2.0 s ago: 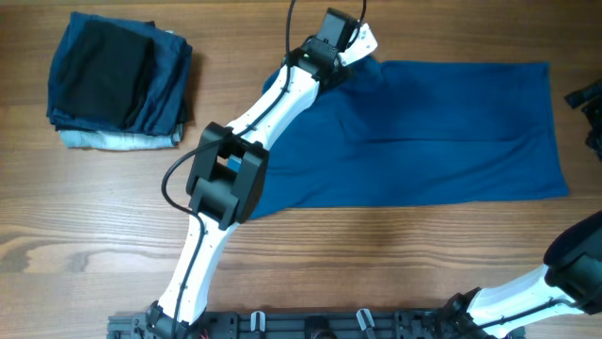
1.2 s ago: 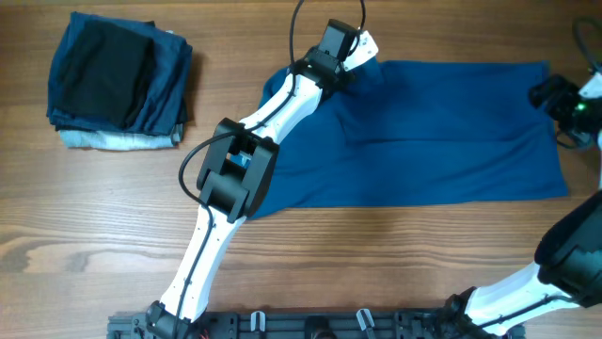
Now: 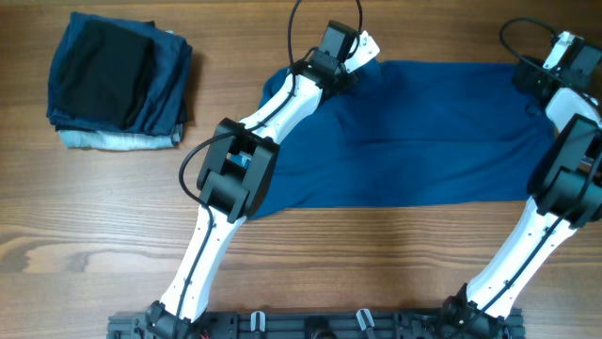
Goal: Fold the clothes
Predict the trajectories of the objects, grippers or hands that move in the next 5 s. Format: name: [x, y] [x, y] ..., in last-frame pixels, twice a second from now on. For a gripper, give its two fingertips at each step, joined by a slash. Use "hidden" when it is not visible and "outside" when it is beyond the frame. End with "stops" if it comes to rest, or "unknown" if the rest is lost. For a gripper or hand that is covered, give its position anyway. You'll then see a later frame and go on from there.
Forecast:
blue shirt: [400, 134] [400, 134] [400, 133] [400, 133] [400, 133] [398, 136] [392, 145] [387, 155] stops
robot's left gripper: [340, 52]/[349, 65] [342, 61]/[342, 61] [333, 38]/[335, 40] [337, 50]/[351, 74] [344, 53]/[347, 58] [336, 31]/[337, 32] [294, 65]/[294, 65] [260, 104]/[261, 104] [246, 151]/[247, 151] [249, 147]/[250, 147] [259, 110]/[271, 113]
robot's right gripper: [521, 66]/[558, 76] [530, 72]/[530, 72] [547, 61]/[547, 61] [548, 59]/[548, 59] [548, 59]/[548, 59] [546, 63]/[546, 63] [533, 90]/[533, 90] [550, 121]/[550, 121] [536, 145]/[536, 145] [545, 160]/[546, 160] [515, 95]/[553, 118]

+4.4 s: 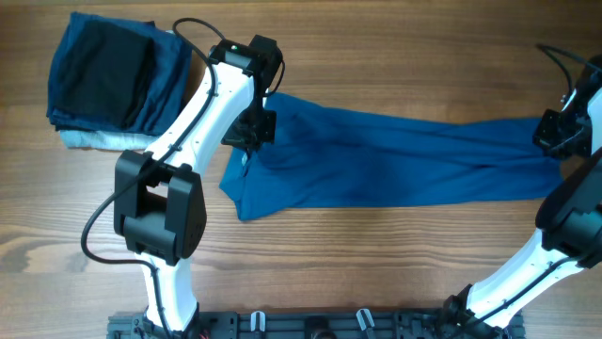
robot's left gripper: [249, 147]/[250, 147] [256, 109]/[267, 111] [252, 140]/[277, 142] [259, 142]/[277, 142] [263, 138]/[268, 138] [267, 144]/[281, 145] [260, 136]/[275, 137] [256, 136]/[271, 137] [262, 140]/[271, 141] [277, 146]/[291, 148] [266, 150]/[281, 152]
robot's right gripper: [549, 155]/[550, 155] [524, 101]/[554, 118] [530, 63]/[570, 83] stops

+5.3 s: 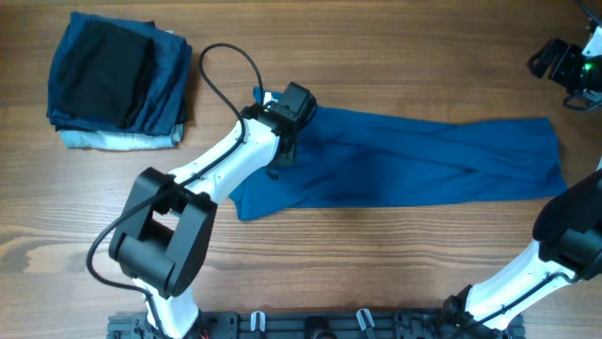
blue shirt: [385, 158] [385, 160] [385, 164] [385, 164] [382, 160] [368, 145] stops
robot's left gripper: [266, 149]/[267, 149] [257, 165]/[258, 165] [251, 191]/[264, 193] [285, 129]/[292, 129] [270, 127]/[273, 127] [259, 84]/[259, 84] [118, 2]/outside stops
robot's right gripper: [531, 61]/[571, 82] [531, 61]/[571, 82] [531, 61]/[571, 82] [523, 94]/[545, 108] [497, 144]/[497, 144] [424, 87]/[429, 87] [301, 114]/[313, 102] [309, 109]/[309, 109] [293, 163]/[295, 163] [287, 125]/[303, 118] [286, 128]/[295, 123]

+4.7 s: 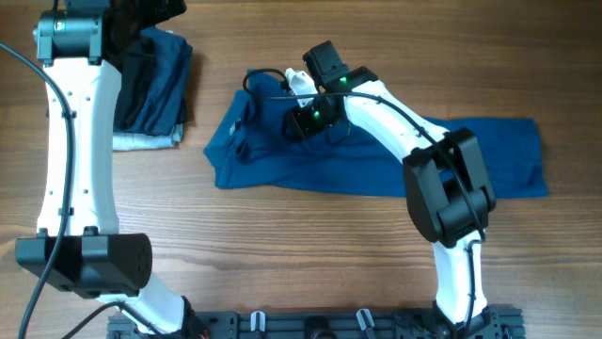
robot's right gripper: [283, 133]/[299, 126] [290, 130]/[291, 130] [266, 169]/[267, 169] [342, 144]/[342, 143] [387, 151]/[399, 156] [392, 149]/[401, 160] [397, 158]/[398, 160] [406, 167]/[406, 167] [402, 188]/[407, 196] [467, 151]/[477, 177] [490, 159]/[493, 176]

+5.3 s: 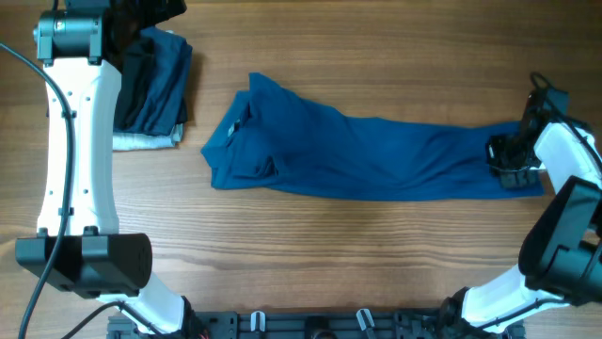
blue shirt: [359, 150] [359, 150] [363, 148] [372, 145] [381, 142] [367, 145] [356, 148] [356, 148] [364, 146] [377, 142] [384, 140]
robot's right gripper: [493, 171]/[493, 171] [499, 186]/[502, 196] [515, 141]/[516, 141] [530, 122]/[532, 123] [403, 99]/[415, 94] [283, 159]/[288, 160] [477, 101]/[497, 109] [508, 127]/[533, 131] [499, 127]/[521, 130] [573, 128]/[574, 129] [467, 99]/[468, 99]

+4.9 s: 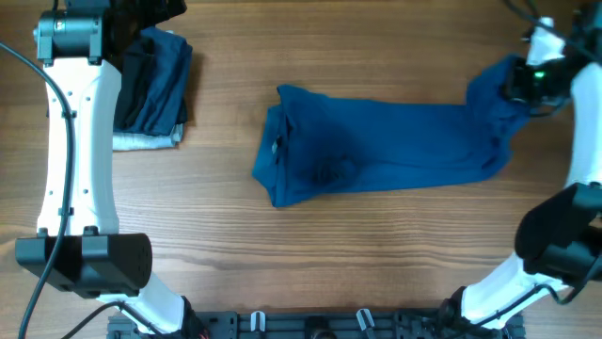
blue shirt: [388, 139] [366, 143] [357, 144] stops
robot's right gripper: [500, 92]/[501, 92] [378, 118]/[391, 119] [404, 105]/[404, 105] [362, 142]/[363, 142] [380, 149]/[380, 149] [366, 132]/[366, 132] [347, 107]/[347, 107] [364, 114]/[366, 114] [367, 159]/[371, 159] [474, 122]/[497, 123] [443, 138]/[464, 140]

